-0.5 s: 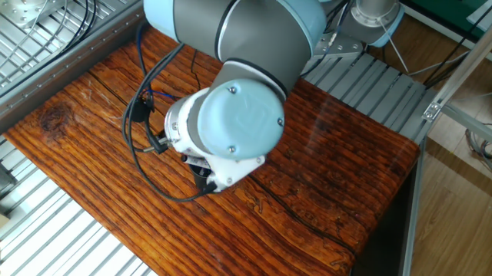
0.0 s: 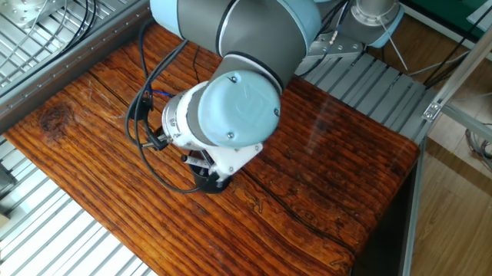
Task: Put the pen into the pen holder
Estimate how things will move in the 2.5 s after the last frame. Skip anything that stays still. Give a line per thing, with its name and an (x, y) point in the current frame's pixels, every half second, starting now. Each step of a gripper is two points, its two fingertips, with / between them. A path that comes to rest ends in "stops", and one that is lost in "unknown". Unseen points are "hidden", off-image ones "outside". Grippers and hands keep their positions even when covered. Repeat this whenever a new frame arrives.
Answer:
gripper: (172, 124)/(171, 125) (174, 124)/(174, 124) (185, 128)/(184, 128) (189, 131)/(188, 131) (183, 141)/(183, 141) (176, 159)/(175, 159)

